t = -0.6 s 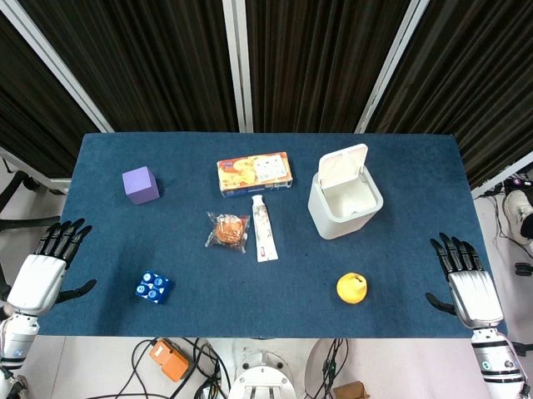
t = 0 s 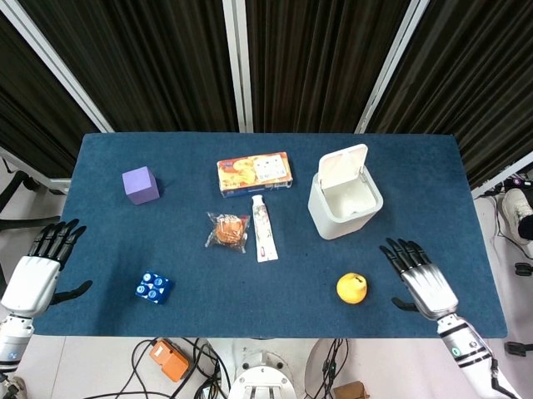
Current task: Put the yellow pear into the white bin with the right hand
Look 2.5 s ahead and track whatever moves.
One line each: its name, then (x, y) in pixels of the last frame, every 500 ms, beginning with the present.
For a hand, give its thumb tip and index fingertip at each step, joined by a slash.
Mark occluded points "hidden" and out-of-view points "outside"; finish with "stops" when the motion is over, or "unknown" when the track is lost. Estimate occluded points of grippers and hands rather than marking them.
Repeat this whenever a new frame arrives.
yellow pear: (351, 288) (349, 283) (357, 246) (364, 195) (345, 199) (339, 203)
right robot hand: (392, 299)/(381, 247) (354, 300)/(337, 263) (356, 263)/(350, 229) (361, 212)/(362, 173) (364, 220)/(360, 169) (405, 254)/(406, 198)

